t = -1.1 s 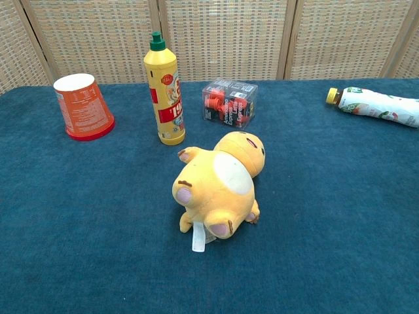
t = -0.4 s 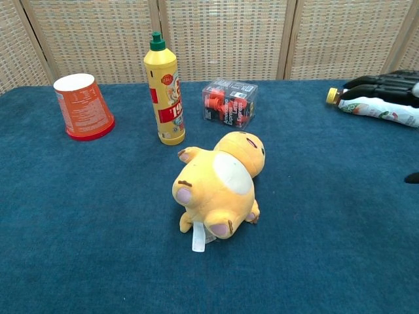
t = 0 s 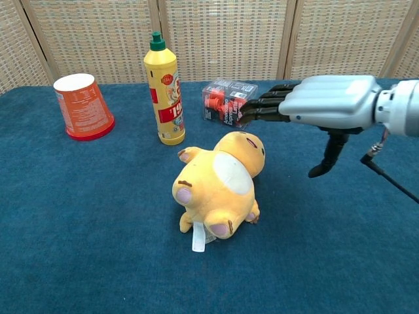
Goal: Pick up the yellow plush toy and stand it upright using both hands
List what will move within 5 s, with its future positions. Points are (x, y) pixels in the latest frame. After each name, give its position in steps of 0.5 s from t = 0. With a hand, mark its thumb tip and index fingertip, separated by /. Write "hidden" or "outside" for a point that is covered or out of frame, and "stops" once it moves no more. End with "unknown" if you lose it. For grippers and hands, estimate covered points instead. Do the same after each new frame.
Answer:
yellow plush toy: (221, 183) (221, 183) (221, 175) (196, 124) (156, 102) (136, 101) (142, 97) (149, 92) (150, 90) (158, 88) (145, 73)
left robot hand: outside outside outside outside (10, 79)/(42, 75) (61, 70)/(93, 68) (104, 73)/(126, 94) (115, 83)/(141, 103) (126, 106)/(145, 102) (142, 102)/(155, 100) (134, 91)/(146, 88)
right robot hand: (310, 175)/(240, 121) (265, 177)/(198, 138) (253, 160)/(218, 135) (233, 104)/(188, 76) (190, 72)/(136, 53) (170, 71)/(115, 53) (169, 67)/(114, 51) (173, 62)/(118, 46) (175, 60)/(118, 43) (189, 61)/(75, 19) (297, 15)/(242, 3)

